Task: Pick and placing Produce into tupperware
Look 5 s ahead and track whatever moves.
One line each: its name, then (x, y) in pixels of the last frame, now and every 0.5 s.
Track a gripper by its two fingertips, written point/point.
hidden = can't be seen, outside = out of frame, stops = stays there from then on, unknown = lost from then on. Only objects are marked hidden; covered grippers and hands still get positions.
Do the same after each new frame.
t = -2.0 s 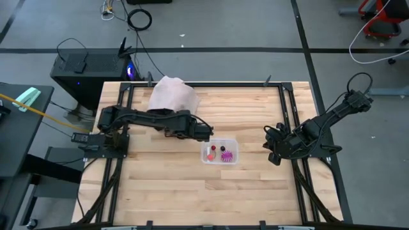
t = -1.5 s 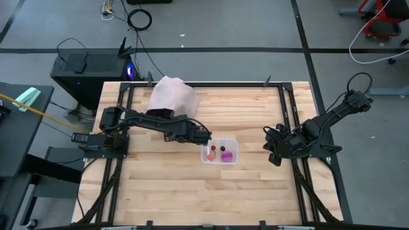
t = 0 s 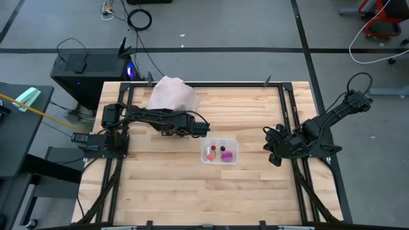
robot's left gripper: (174, 130)/(190, 129) (175, 131)/(190, 131) (175, 130)/(190, 131) (176, 129)/(189, 129) (177, 129)/(188, 129) (179, 132)/(190, 132) (186, 129)/(197, 131) (204, 123)/(216, 127) (220, 131)/(230, 138) (219, 137)/(226, 146) (211, 140)/(215, 151)

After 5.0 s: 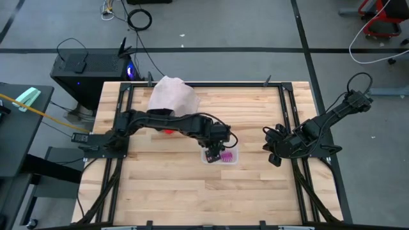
robot's left gripper: (211, 140)/(215, 151) (211, 142)/(213, 154) (212, 141)/(212, 153) (212, 142)/(212, 154) (211, 141)/(211, 153) (210, 137)/(210, 151) (199, 132)/(207, 143) (194, 143)/(206, 145) (176, 166)/(184, 166) (178, 146)/(184, 145) (167, 132)/(174, 131)

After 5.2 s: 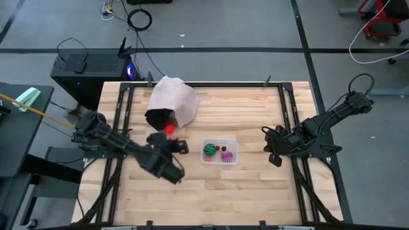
robot's left gripper: (172, 139)/(178, 138) (179, 129)/(184, 131) (200, 142)/(205, 143) (171, 136)/(171, 136) (173, 138)/(173, 138) (224, 135)/(224, 135) (236, 133)/(236, 133) (223, 120)/(223, 121) (210, 67)/(210, 67) (173, 115)/(173, 115) (180, 144)/(180, 144)

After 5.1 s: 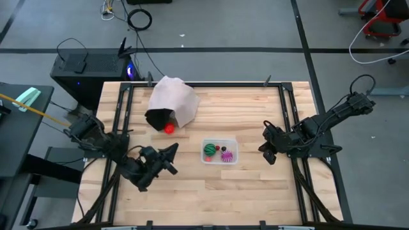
robot's left gripper: (178, 145)/(178, 145) (162, 132)/(162, 132) (156, 129)/(156, 129) (179, 159)/(179, 159) (186, 168)/(186, 168) (167, 151)/(167, 151) (160, 147)/(161, 147) (164, 140)/(166, 141) (163, 136)/(166, 137) (164, 135)/(177, 136) (165, 135)/(177, 136)
robot's right gripper: (258, 150)/(259, 148) (251, 148)/(251, 147) (247, 141)/(247, 141) stops

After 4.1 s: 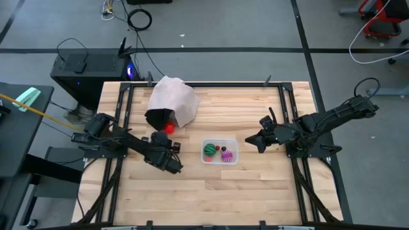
red toy tomato: (169, 128) (169, 128) (169, 128) (170, 127) (170, 127) (170, 127) (173, 133) (176, 140) (180, 135) (177, 122) (164, 106)
robot's left gripper: (162, 136)/(167, 137) (164, 134)/(177, 135) (165, 135)/(177, 135) (165, 127)/(177, 127) (164, 124)/(176, 124) (165, 125)/(176, 125) (167, 132)/(177, 132) (172, 138)/(183, 140) (177, 131)/(188, 135) (173, 116)/(186, 123) (159, 97)/(173, 106)

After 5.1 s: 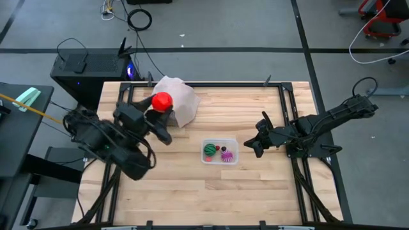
red toy tomato: (162, 102) (187, 90) (212, 78) (227, 87) (240, 102) (235, 119) (232, 136) (229, 139) (227, 141) (226, 147) (225, 148)
robot's left gripper: (156, 94)/(171, 104) (192, 83)/(202, 101) (215, 68)/(218, 86) (244, 80)/(244, 95) (242, 95)/(241, 108) (237, 116)/(236, 129) (232, 131)/(231, 142) (225, 133)/(224, 145) (225, 135)/(224, 146) (224, 141)/(224, 153) (220, 145)/(220, 156)
robot's right gripper: (244, 144)/(245, 143) (244, 144)/(245, 143) (244, 145)/(245, 144) (245, 147)/(245, 146) (245, 148)/(246, 147) (247, 149)/(247, 148) (247, 149)/(248, 149) (249, 150)/(250, 149) (261, 145)/(261, 144) (266, 138)/(266, 137) (266, 139)/(266, 137)

